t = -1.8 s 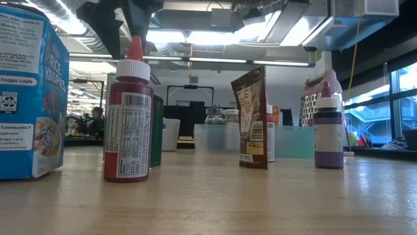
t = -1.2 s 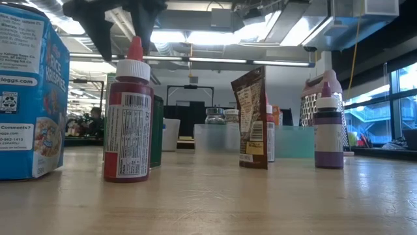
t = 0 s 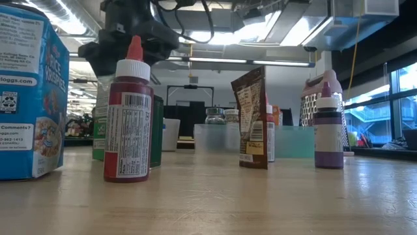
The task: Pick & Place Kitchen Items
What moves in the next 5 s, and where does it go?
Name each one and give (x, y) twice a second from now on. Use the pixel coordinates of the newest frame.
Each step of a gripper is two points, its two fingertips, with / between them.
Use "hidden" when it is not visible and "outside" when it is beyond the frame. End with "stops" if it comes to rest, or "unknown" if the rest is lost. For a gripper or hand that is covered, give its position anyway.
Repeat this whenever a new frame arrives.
small green cereal box: (119, 118) (121, 108) hidden hidden (245, 0) (244, 0) (244, 0) (244, 0) (247, 0) (254, 0) (262, 0)
robot's left gripper: (111, 103)/(129, 102) (116, 95)/(121, 94) (152, 24)/(157, 19) outside outside outside outside outside outside outside outside

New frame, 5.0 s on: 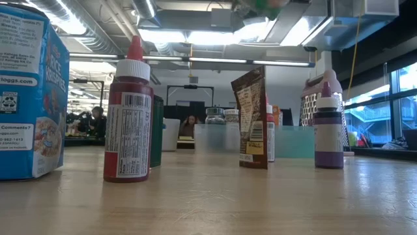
small green cereal box: (262, 0) (287, 7) (313, 15) (326, 29) (298, 63) (286, 89) (283, 110) (280, 113) (268, 117) (261, 119) (257, 119)
robot's left gripper: outside outside outside (166, 3)/outside (142, 19)/(135, 15) (155, 31)/(148, 25) (155, 35)/(150, 29) stops
robot's right gripper: outside outside outside (327, 9)/(320, 19) (300, 46)/(299, 53) (279, 86)/(280, 91) (282, 107)/(284, 110) (281, 110)/(282, 113) (267, 114)/(268, 117) (258, 120)/(260, 122) (260, 121)/(262, 123)

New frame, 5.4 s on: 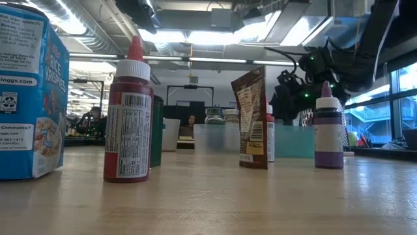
robot's right gripper: (254, 115)/(257, 117) (255, 122)/(259, 125) (255, 123)/(260, 127) (255, 122)/(261, 125) (252, 115)/(257, 119) (254, 121)/(259, 124) (251, 110)/(253, 113) (249, 104)/(252, 106) (249, 104)/(251, 106) (245, 108)/(248, 110) (246, 112)/(250, 115)

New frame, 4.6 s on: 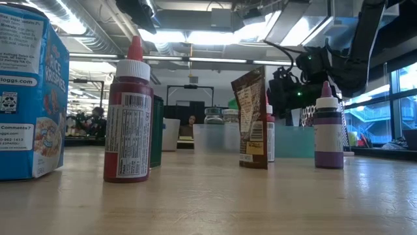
small green cereal box: (251, 117) (254, 120) (257, 123) (259, 125) stops
robot's left gripper: (155, 34)/(149, 28) (155, 34)/(150, 28) (156, 34)/(150, 27) (155, 34)/(150, 27) (155, 34)/(150, 27) (152, 35)/(148, 27) (155, 23)/(150, 9) outside outside (180, 10)/outside (179, 6)/outside
robot's right gripper: (245, 108)/(248, 110) (246, 112)/(250, 115) (245, 108)/(250, 113) (243, 86)/(246, 91) (261, 32)/(256, 41) outside/(286, 13) (337, 26)/(318, 46) (348, 48)/(327, 63) (369, 75)/(342, 89) (355, 112)/(338, 119) (335, 126)/(323, 130)

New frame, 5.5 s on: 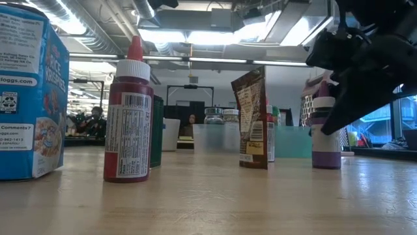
purple squeeze bottle: (326, 131) (318, 126) (298, 87) (275, 39) (256, 0) hidden hidden hidden hidden hidden hidden
robot's left gripper: (175, 6)/outside (174, 6)/outside (177, 5)/outside outside outside outside outside outside outside outside outside
robot's right gripper: (322, 133)/(310, 136) (307, 127)/(303, 130) (293, 76)/(286, 82) outside/(260, 14) outside outside outside outside outside outside outside

